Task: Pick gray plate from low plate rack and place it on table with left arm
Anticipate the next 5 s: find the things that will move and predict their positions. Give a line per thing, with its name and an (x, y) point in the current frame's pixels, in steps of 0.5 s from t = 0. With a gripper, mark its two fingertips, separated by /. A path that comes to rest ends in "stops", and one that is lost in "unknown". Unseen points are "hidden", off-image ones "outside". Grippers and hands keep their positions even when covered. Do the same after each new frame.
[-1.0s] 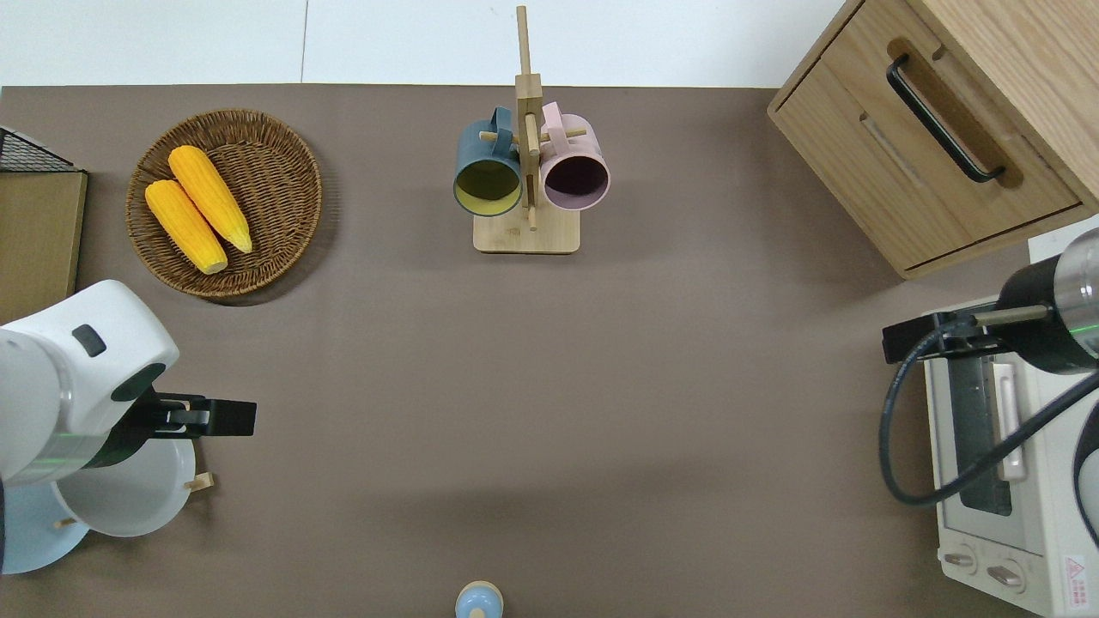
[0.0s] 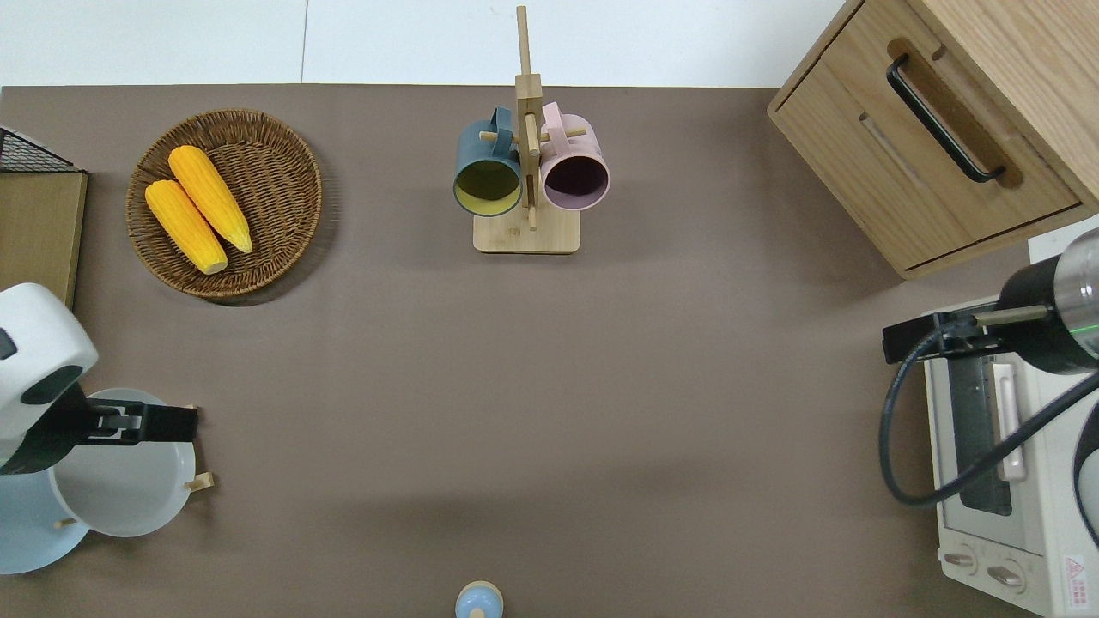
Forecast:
gray plate: (124, 462) (124, 462) (124, 462) (124, 462) (124, 462) (125, 461) (124, 461) (118, 456) (88, 452) (73, 461) (117, 460)
robot's left gripper: (191, 427)/(96, 425) (120, 436)/(21, 438) (51, 469)/outside (102, 463)/(17, 474) (134, 459)/(55, 468) (134, 462)/(63, 469) (102, 465)/(94, 466) (101, 462)/(93, 462) (65, 450)/(56, 451) (41, 461)/(31, 461) (84, 460)/(75, 460)

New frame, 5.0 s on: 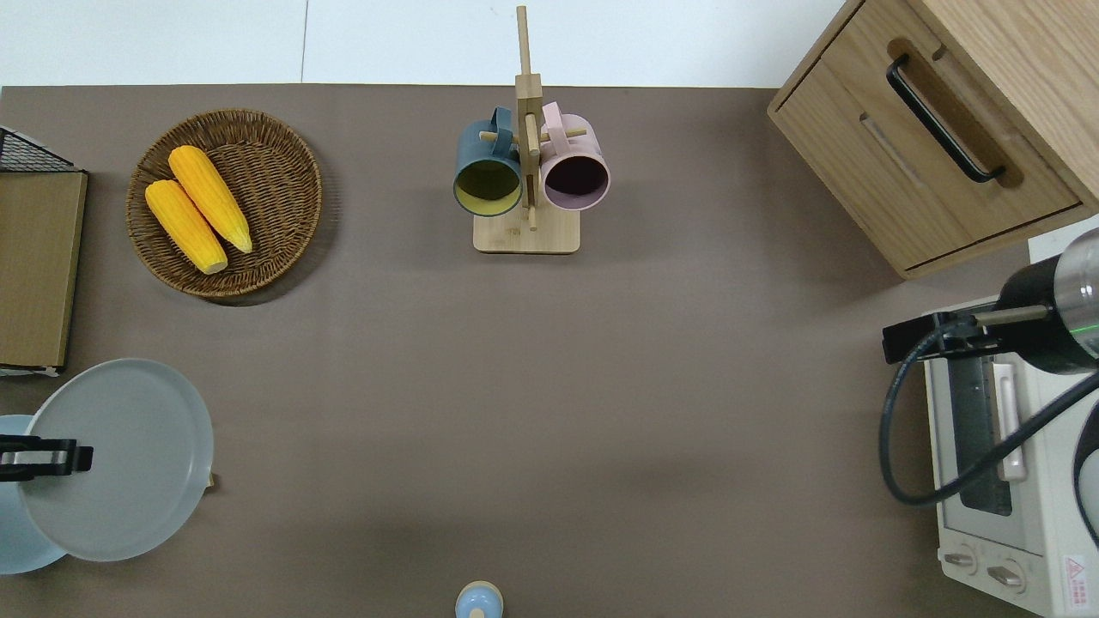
gray plate: (117, 460) (181, 458) (230, 456) (278, 452) (320, 449) (329, 440) (335, 434) (337, 432) (337, 433) (338, 432) (347, 429)
robot's left gripper: (84, 460)/(75, 460) (154, 459)/(147, 460) (204, 469)/(198, 469) (272, 460)/(266, 461) (295, 450)/(289, 451) (303, 444)/(297, 445) (313, 434)/(307, 435) (316, 432)/(310, 433) (326, 433)/(294, 437) (325, 431)/(266, 437) (305, 410)/(241, 412)

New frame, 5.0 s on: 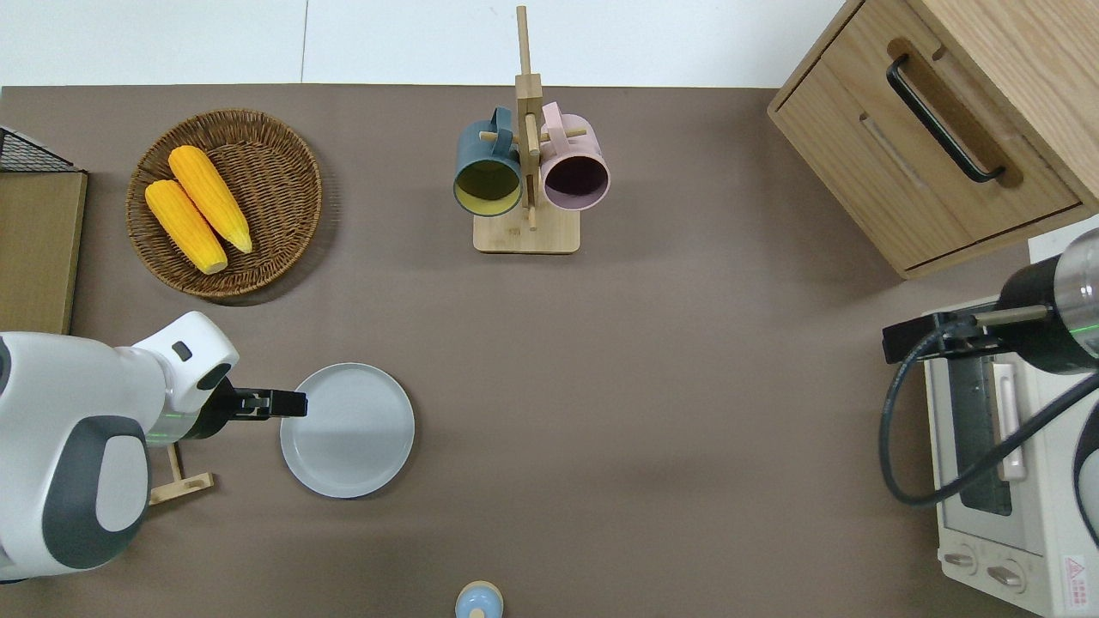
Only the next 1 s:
robot's left gripper: (305, 410)/(241, 412) (248, 390)/(172, 386) (214, 394)/(129, 388)

